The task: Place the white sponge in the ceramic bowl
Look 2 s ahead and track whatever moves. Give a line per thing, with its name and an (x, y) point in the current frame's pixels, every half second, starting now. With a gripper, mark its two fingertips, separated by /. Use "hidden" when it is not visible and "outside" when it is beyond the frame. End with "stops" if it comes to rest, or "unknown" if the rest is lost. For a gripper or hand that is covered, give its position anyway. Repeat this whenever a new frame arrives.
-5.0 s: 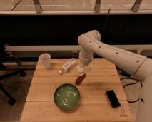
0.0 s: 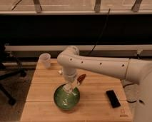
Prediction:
white sponge: (71, 86) (71, 87) (69, 88) (69, 92) (70, 97)
robot's right gripper: (70, 87)/(69, 86) (70, 87)/(69, 86) (71, 90)/(65, 86) (75, 97)/(61, 88) (76, 97)/(62, 88)

